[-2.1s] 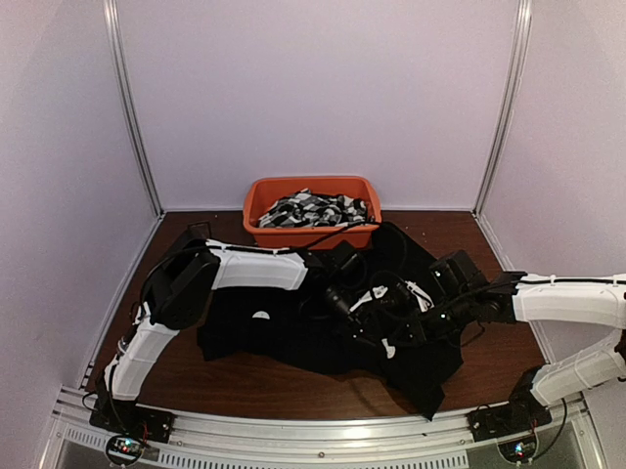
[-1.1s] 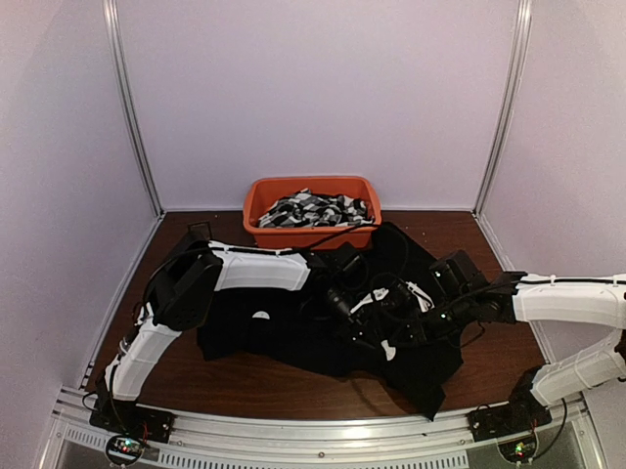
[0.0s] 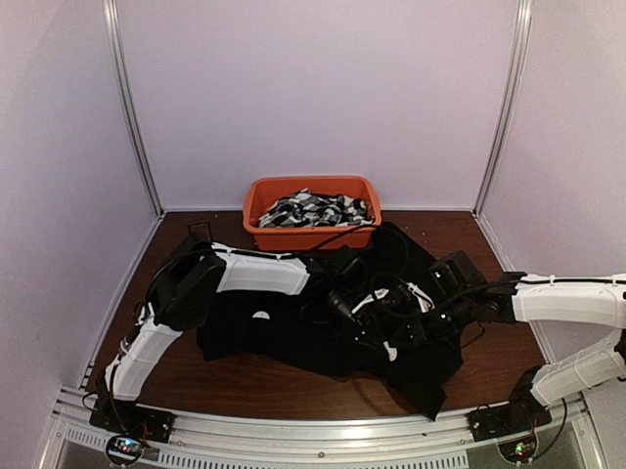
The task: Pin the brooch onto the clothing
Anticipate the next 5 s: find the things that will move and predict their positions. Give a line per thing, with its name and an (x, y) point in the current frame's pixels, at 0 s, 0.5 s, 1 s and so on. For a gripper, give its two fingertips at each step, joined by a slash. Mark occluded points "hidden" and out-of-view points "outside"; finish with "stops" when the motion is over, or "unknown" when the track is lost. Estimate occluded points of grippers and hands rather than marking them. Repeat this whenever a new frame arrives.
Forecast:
round shiny brooch: (390, 352) (396, 345) (398, 344) (395, 349) (393, 354) (407, 338) (409, 331) (402, 336) (400, 336) stops
robot's left gripper: (385, 351)/(384, 353) (392, 344)/(392, 346) (393, 345)/(393, 346) (390, 352)/(389, 353) (388, 356)/(388, 358) (402, 340)/(402, 341) (403, 334)/(402, 335) (395, 340)/(394, 341) (394, 341)/(393, 342) (391, 344)/(390, 345) (391, 344)/(390, 346)
robot's right gripper: (391, 344)/(391, 344) (397, 338)/(397, 338) (400, 336)/(400, 336) (403, 329)/(403, 329) (400, 326)/(411, 325) (413, 315)/(424, 309) (408, 323)/(414, 317) (403, 332)/(406, 328) (399, 334)/(401, 332) (395, 335)/(396, 334) (395, 336)/(395, 336)

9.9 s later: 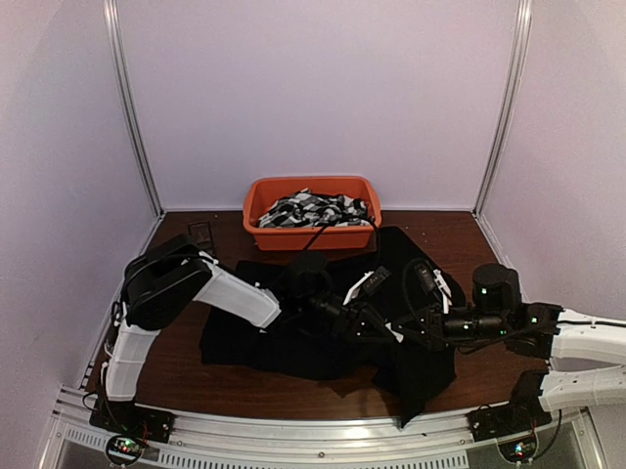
robot's left gripper: (394, 337)/(393, 338) (395, 333)/(394, 334) (396, 337)/(396, 338) (396, 341)/(395, 344) (378, 331)/(376, 336) (343, 283)/(348, 290) (274, 261)/(300, 270) (234, 268)/(263, 273) (217, 308)/(245, 313) (218, 325)/(245, 330) (231, 331)/(240, 334)
robot's right gripper: (393, 327)/(393, 327) (393, 325)/(393, 325) (395, 329)/(395, 329) (396, 331)/(396, 331) (399, 334)/(399, 334) (396, 320)/(396, 320) (362, 346)/(376, 327) (389, 276)/(420, 260) (418, 345)/(449, 342) (424, 357)/(451, 359) (434, 358)/(434, 358)

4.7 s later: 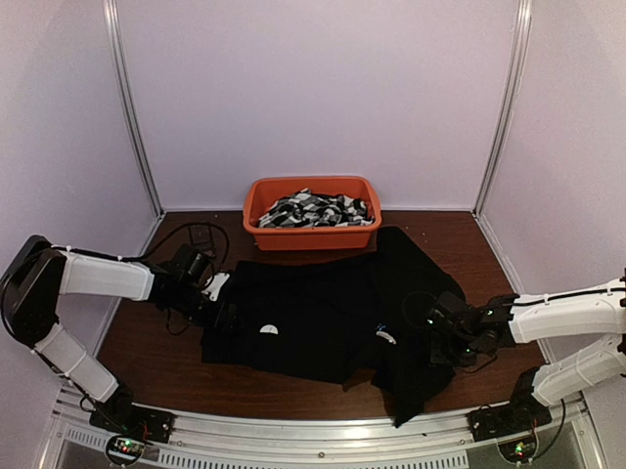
round shiny brooch: (385, 336) (385, 336) (384, 347) (383, 360) stops
robot's left gripper: (225, 324)/(244, 329) (236, 336)/(237, 337) (211, 326)/(212, 326) (204, 319)/(216, 320) (200, 285)/(223, 285) (226, 257)/(251, 257) (226, 263)/(249, 265) (240, 264)/(240, 264) (241, 263)/(241, 263) (242, 256)/(242, 256) (241, 254)/(241, 254)
robot's right gripper: (428, 356)/(444, 357) (438, 357)/(438, 357) (471, 314)/(471, 314) (472, 311)/(485, 312) (450, 274)/(475, 273) (405, 255)/(430, 253) (404, 251)/(427, 252) (396, 250)/(418, 252) (392, 245)/(413, 247) stops

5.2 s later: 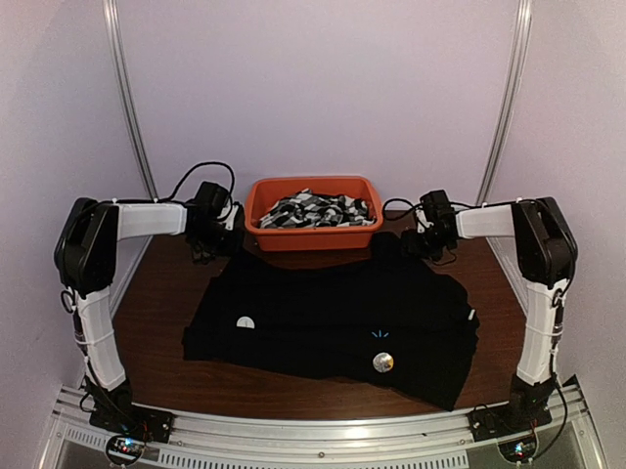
black T-shirt: (344, 318) (344, 318) (343, 318) (343, 317) (343, 317) (346, 305) (347, 296) (345, 291) (343, 286) stops
round shiny brooch: (383, 362) (383, 362) (383, 362) (383, 362) (383, 362) (385, 362) (385, 362) (388, 353) (390, 345) (392, 337) (392, 337)
robot's left gripper: (241, 251)/(242, 251) (243, 243)/(243, 243) (243, 246)/(243, 246) (243, 246)/(243, 246) (243, 237)/(243, 237) (239, 223)/(239, 223) (233, 212)/(234, 212) (228, 206)/(229, 206) (220, 190)/(221, 190) (211, 205)/(232, 204) (210, 233)/(240, 238)
robot's right gripper: (399, 250)/(419, 254) (408, 228)/(431, 232) (398, 249)/(420, 252) (404, 250)/(404, 250) (416, 246)/(416, 246) (433, 210)/(433, 210) (439, 195)/(439, 195) (421, 170)/(421, 170) (411, 162)/(411, 162) (400, 177)/(417, 179) (413, 231)/(434, 231)

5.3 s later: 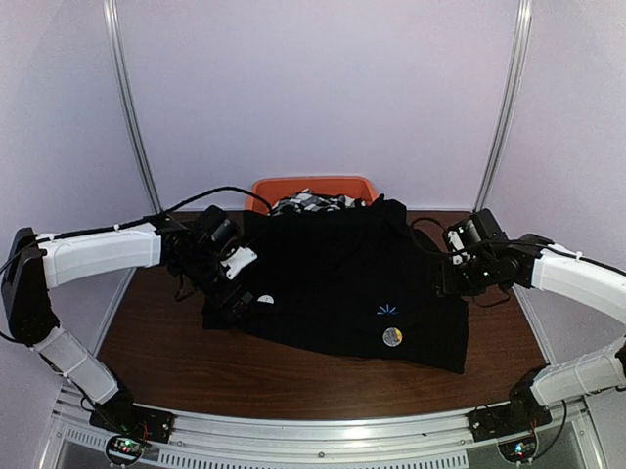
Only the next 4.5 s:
robot's left gripper: (226, 289)/(250, 313) (217, 312)/(234, 344) (221, 326)/(230, 347) (220, 318)/(228, 338) (227, 325)/(230, 333) (228, 326)/(229, 326) (234, 337)/(234, 337) (242, 347)/(242, 347) (242, 352)/(245, 360) (233, 323)/(245, 345)
robot's right gripper: (428, 284)/(449, 285) (429, 296)/(450, 297) (424, 319)/(444, 318) (421, 320)/(441, 319) (417, 319)/(437, 318) (414, 319)/(434, 318) (414, 315)/(434, 313) (433, 350)/(453, 343) (428, 366)/(450, 356) (421, 361)/(442, 355)

